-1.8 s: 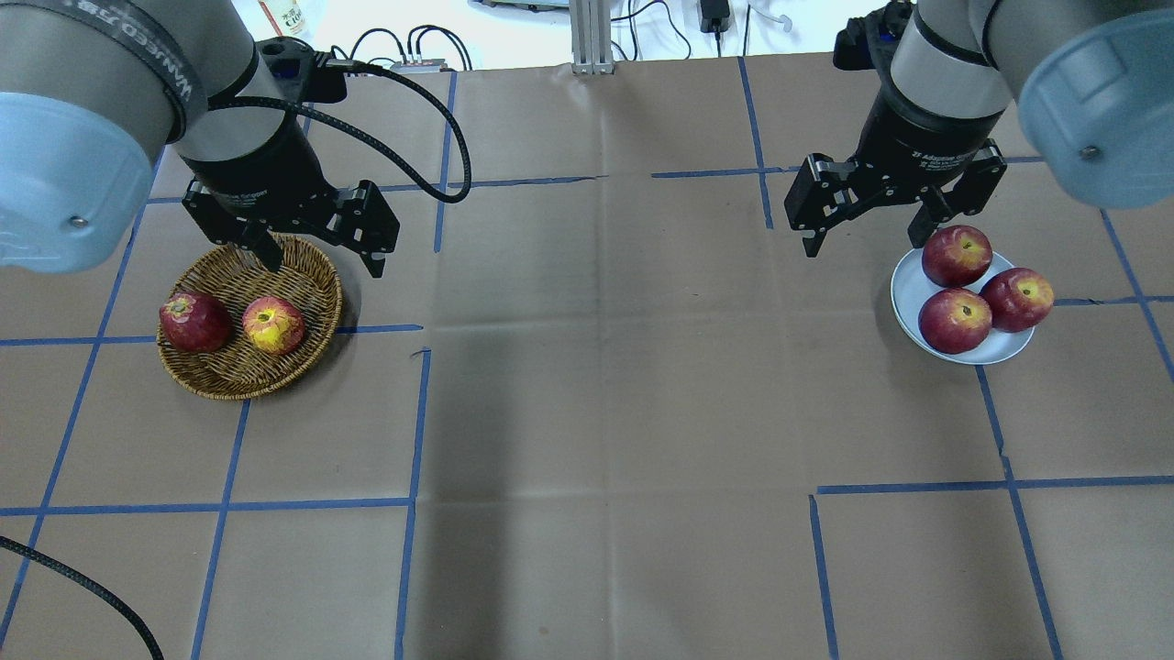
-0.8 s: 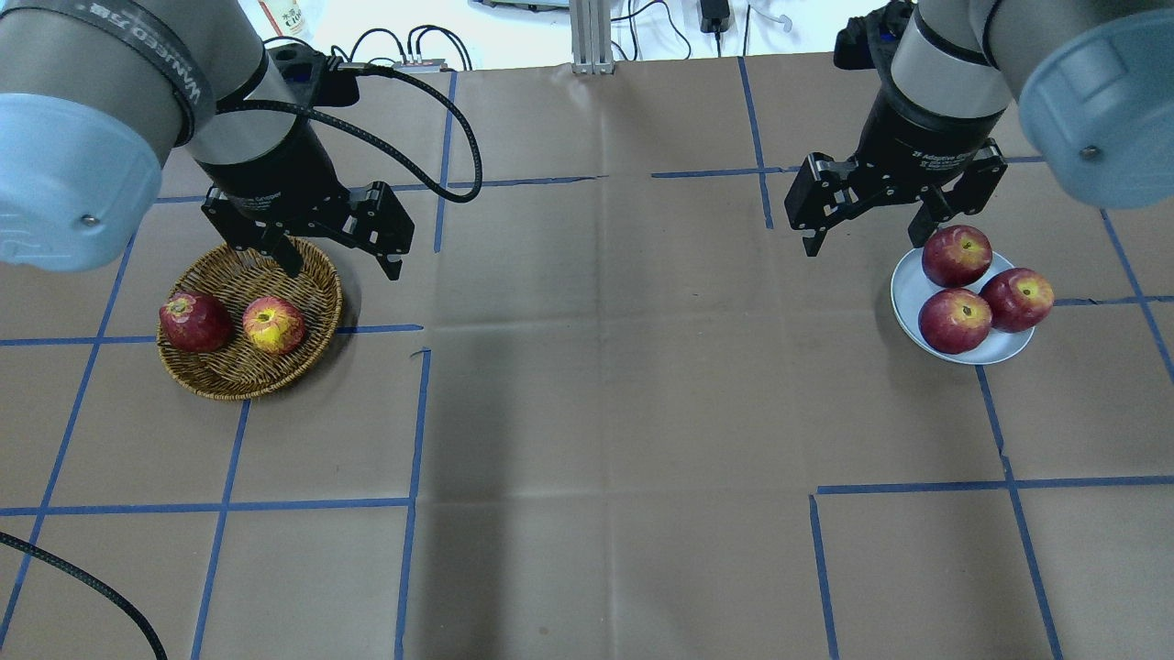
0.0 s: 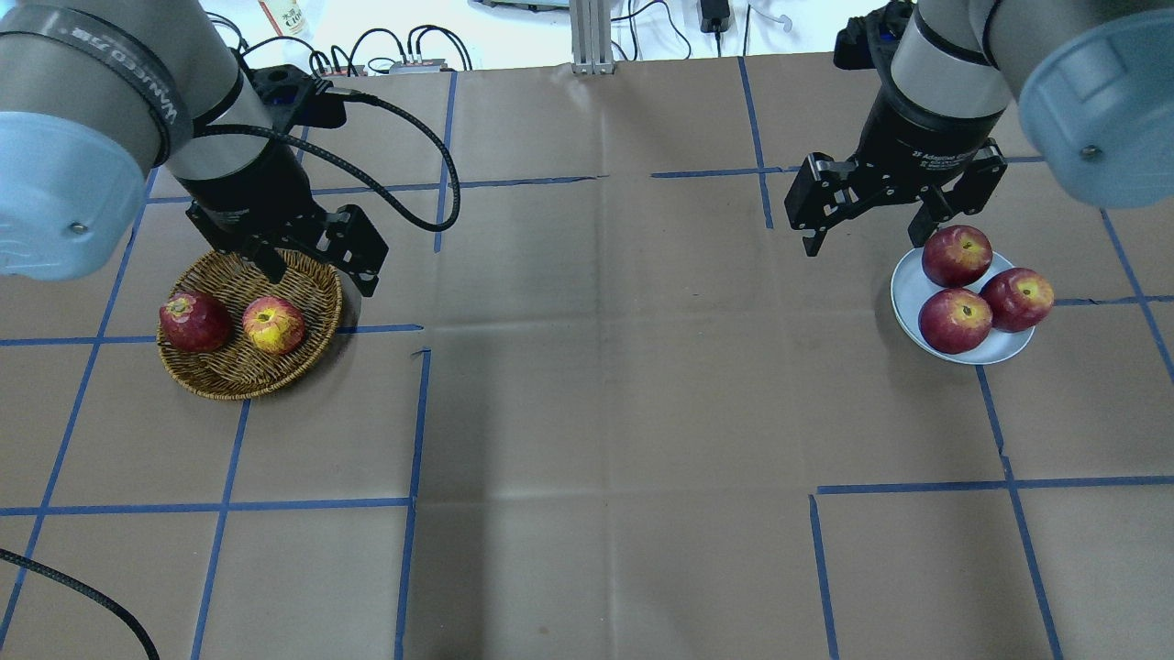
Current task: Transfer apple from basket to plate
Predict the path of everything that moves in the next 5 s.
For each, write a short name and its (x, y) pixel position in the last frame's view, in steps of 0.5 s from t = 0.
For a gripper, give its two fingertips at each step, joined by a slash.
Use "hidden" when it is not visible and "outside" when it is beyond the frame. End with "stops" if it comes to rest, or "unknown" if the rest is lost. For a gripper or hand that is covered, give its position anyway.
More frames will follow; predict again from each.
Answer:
red-yellow apple: (273, 325) (273, 325) (273, 325) (273, 325) (273, 325) (272, 326) (268, 315) (271, 278) (369, 265) (498, 284) (578, 295)
robot's left gripper: (284, 276)/(367, 288) (221, 265)/(290, 284) (220, 273)/(278, 293) (233, 296)/(288, 314) (244, 309)/(297, 326) (255, 320)/(306, 336) (267, 325)/(302, 336) (269, 280)/(301, 290) (359, 266)/(397, 272) (492, 282)/(531, 285) (569, 298)/(605, 301)

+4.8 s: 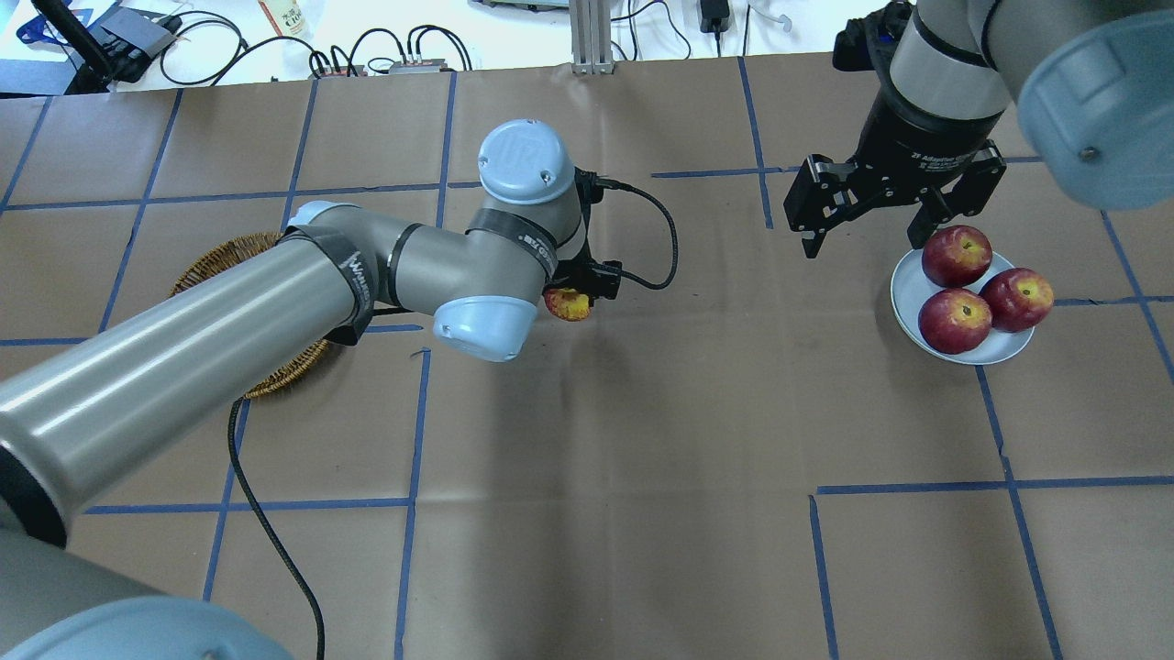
red-yellow apple: (569, 295) (589, 295) (604, 296) stops
robot's left gripper: (551, 294)/(588, 297) (579, 295)/(615, 299) (585, 297)/(622, 301) (573, 295)/(634, 302) (561, 276)/(626, 283) (461, 255)/(538, 263) (333, 255)/(423, 260) (262, 246)/(356, 246) (248, 221)/(343, 225) (245, 204)/(341, 208) (249, 213)/(344, 218)
robot's right gripper: (812, 248)/(909, 241) (812, 248)/(909, 241) (812, 249)/(909, 241) (812, 249)/(909, 241) (812, 249)/(909, 241) (815, 247)/(912, 237) (815, 243)/(912, 232) (796, 216)/(893, 211) (682, 200)/(773, 197) (595, 228)/(671, 227) (569, 269)/(634, 268)

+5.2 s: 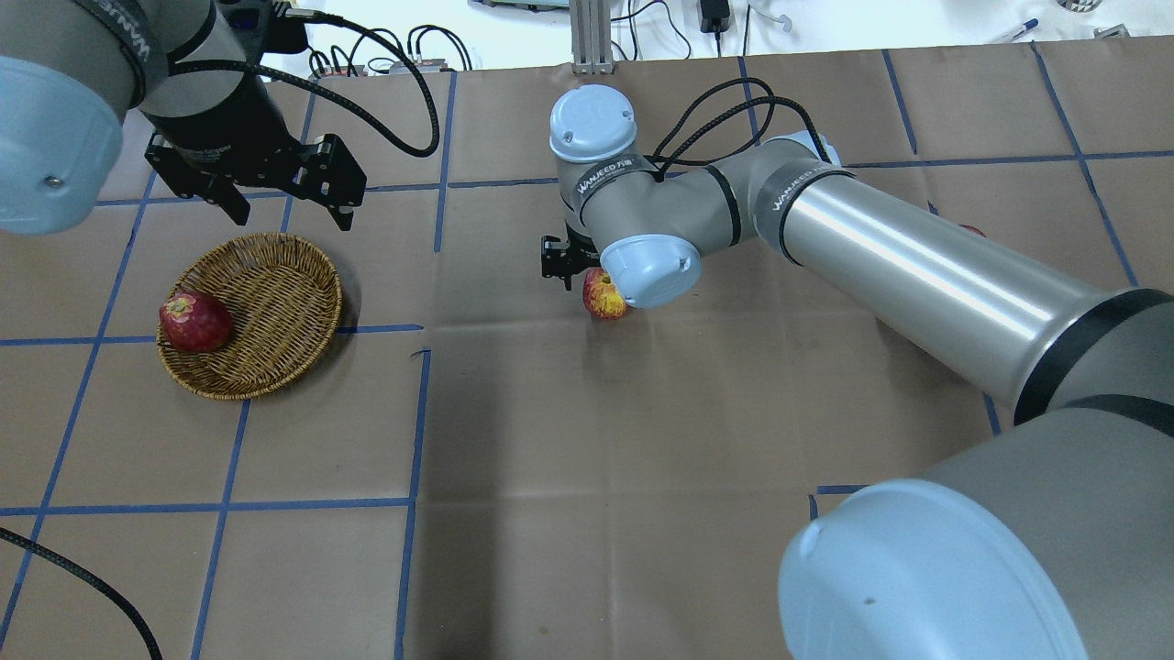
red-yellow apple: (607, 290) (609, 291) (612, 290) (612, 275) (664, 235) (818, 199) (964, 225) (1025, 260) (1018, 276) (1006, 273) (995, 269)
robot's left gripper: (251, 217)/(345, 222) (253, 224)/(347, 229) (268, 241)/(359, 245) stops
robot's right gripper: (573, 280)/(637, 279) (587, 290)/(648, 287) (592, 290)/(641, 288) (595, 273)/(631, 271) (627, 228)/(668, 227) (802, 199)/(847, 194) (968, 232)/(1012, 224) (992, 268)/(1031, 259) (984, 277)/(1022, 269) (978, 276)/(1034, 263) (989, 235)/(1061, 217)

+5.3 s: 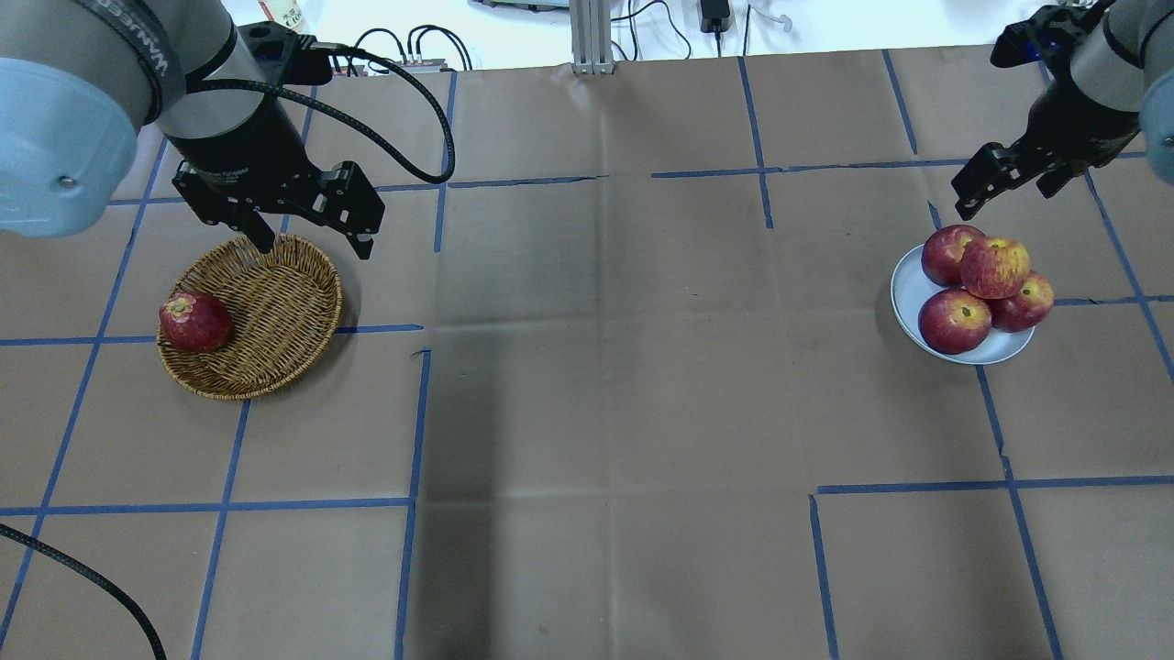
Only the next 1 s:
robot's right gripper: (968, 209)/(1045, 188) (856, 239)/(947, 227) (814, 267)/(911, 256)

